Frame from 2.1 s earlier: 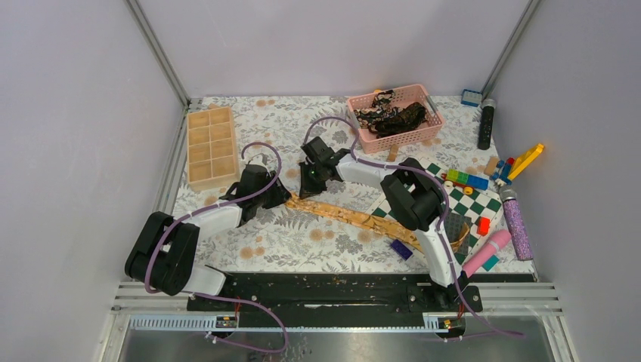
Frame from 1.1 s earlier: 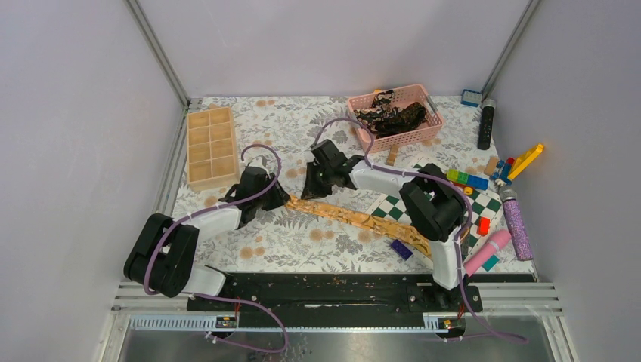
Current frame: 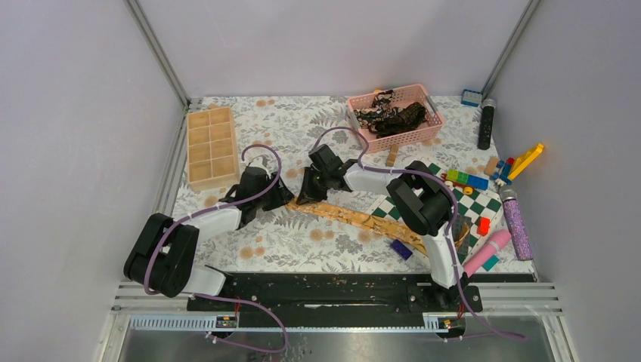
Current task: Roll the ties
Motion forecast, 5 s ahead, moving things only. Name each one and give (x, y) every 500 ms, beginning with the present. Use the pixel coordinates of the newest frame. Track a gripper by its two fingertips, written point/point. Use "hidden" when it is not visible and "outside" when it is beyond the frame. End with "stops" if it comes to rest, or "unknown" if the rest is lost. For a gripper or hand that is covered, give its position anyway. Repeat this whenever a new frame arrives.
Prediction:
orange patterned tie: (383, 225) (383, 225) (383, 225) (383, 225) (384, 226) (388, 227) (392, 228) stops
robot's left gripper: (282, 199)/(293, 195) (284, 202)/(294, 198) (288, 202)/(295, 199) (290, 202)/(292, 201) (289, 199)/(291, 199) (292, 193)/(294, 193) (293, 191)/(296, 191) (296, 193)/(299, 193) (302, 194)/(304, 195) (303, 196)/(307, 198) (304, 196)/(310, 199)
robot's right gripper: (298, 203)/(299, 203) (299, 204)/(300, 204) (298, 203)/(300, 204) (298, 203)/(300, 203) (306, 180)/(314, 182) (328, 201)/(337, 203) (349, 195)/(358, 196) (366, 198)/(376, 199) (368, 200)/(378, 201) (369, 201)/(381, 203) (368, 201)/(384, 203)

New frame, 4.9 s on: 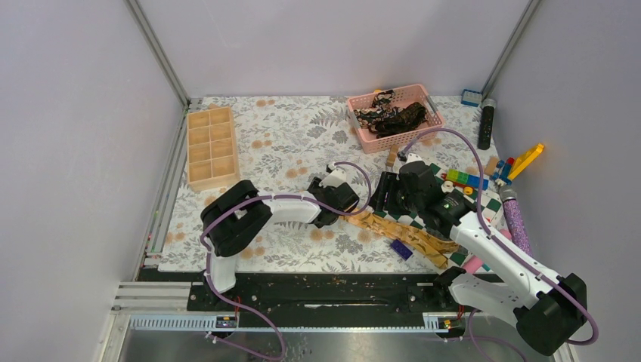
robot's left gripper: (304, 196)/(310, 199) (307, 198)/(310, 199) (305, 197)/(313, 200) (308, 198)/(314, 201) (307, 196)/(317, 200) (308, 194)/(319, 199) (306, 178)/(320, 181) (284, 183)/(297, 181) stops
robot's right gripper: (369, 202)/(383, 203) (368, 201)/(386, 204) (368, 201)/(387, 203) (368, 201)/(387, 203) (368, 201)/(387, 203) (368, 201)/(387, 203) (363, 196)/(381, 202) (322, 188)/(333, 194) (310, 186)/(317, 190) (312, 197)/(317, 199) (313, 200)/(316, 201)

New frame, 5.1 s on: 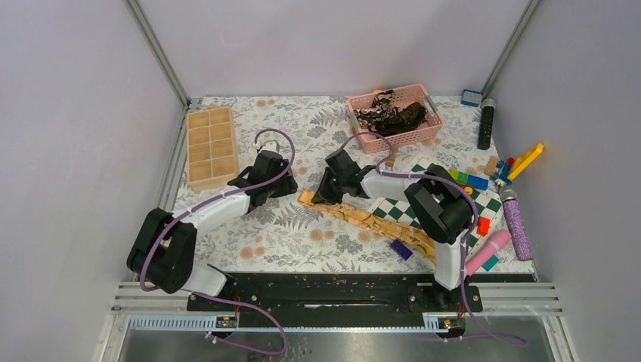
robot's left gripper: (285, 187)/(296, 185) (285, 188)/(296, 185) (272, 185)/(282, 181) (249, 184)/(258, 177) (247, 187)/(256, 181) (246, 189)/(255, 183) (249, 190)/(256, 185) (249, 190)/(256, 185) (248, 190)/(256, 184) (252, 186)/(264, 178) (280, 186)/(293, 181)
robot's right gripper: (313, 200)/(316, 201) (310, 199)/(313, 201) (303, 181)/(321, 181) (301, 195)/(318, 179) (294, 205)/(308, 186) (299, 206)/(312, 189) (299, 206)/(307, 195) (301, 205)/(306, 198) (294, 208)/(307, 190) (291, 184)/(311, 170) (299, 204)/(309, 205)

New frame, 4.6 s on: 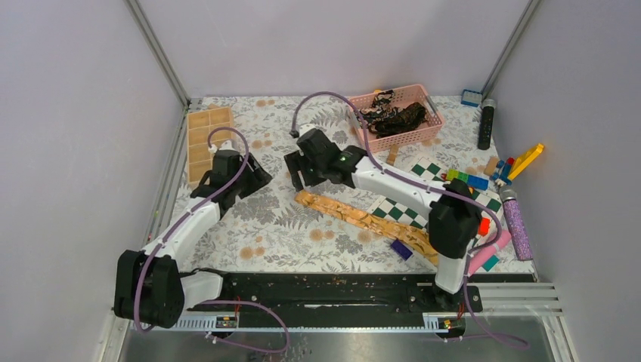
robot's left gripper: (258, 185)/(271, 177) (283, 185)/(296, 180) (285, 185)/(297, 180) (287, 187)/(296, 184) (291, 192)/(300, 189) (297, 195)/(307, 192) (297, 198)/(307, 195) (301, 198)/(310, 196) (304, 199)/(308, 198) (305, 197)/(309, 197) (302, 192)/(306, 192)
robot's right gripper: (294, 183)/(314, 174) (299, 203)/(307, 204) (304, 194)/(308, 196) (307, 197)/(310, 198) (312, 202)/(315, 203) (313, 202)/(316, 203) (314, 202)/(316, 203) (314, 202)/(316, 203) (314, 202)/(316, 203) (323, 183)/(329, 185) (349, 199)/(355, 200)

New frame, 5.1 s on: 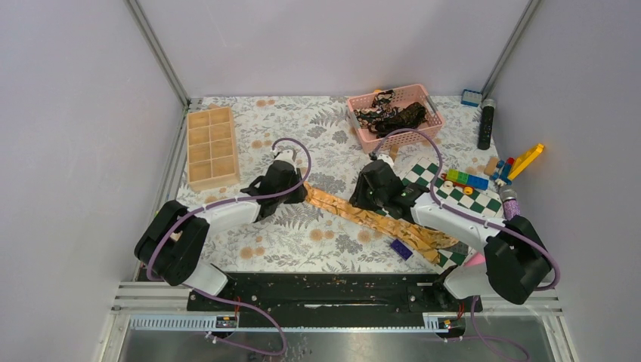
robot's left gripper: (302, 192)/(306, 192) (301, 191)/(305, 191) (297, 190)/(302, 190) (296, 186)/(300, 187) (300, 189)/(304, 190) (304, 193)/(307, 195) (305, 194)/(311, 197) (307, 195)/(312, 197) (306, 194)/(315, 199) (310, 192)/(319, 197) (310, 183)/(322, 188)
robot's right gripper: (351, 200)/(356, 201) (357, 201)/(364, 201) (370, 207)/(377, 208) (373, 211)/(380, 211) (375, 214)/(381, 214) (376, 215)/(383, 215) (375, 214)/(385, 215) (381, 210)/(398, 212) stops

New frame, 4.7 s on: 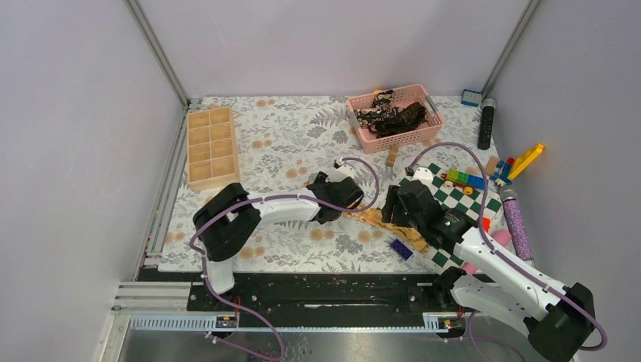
robot's left gripper: (310, 192)/(320, 197) (292, 169)/(305, 170) (281, 184)/(293, 182) (283, 183)/(295, 181) (283, 185)/(295, 183) (283, 185)/(294, 183) (263, 180)/(274, 176) (255, 183)/(266, 179) stops
robot's right gripper: (383, 210)/(401, 212) (363, 194)/(379, 196) (315, 184)/(323, 187) (311, 191)/(317, 193) (315, 196)/(319, 198) (315, 197)/(321, 198) (297, 175)/(317, 166) (301, 198)/(314, 179) (303, 204)/(315, 184) (306, 203)/(314, 190) (305, 204)/(313, 191)

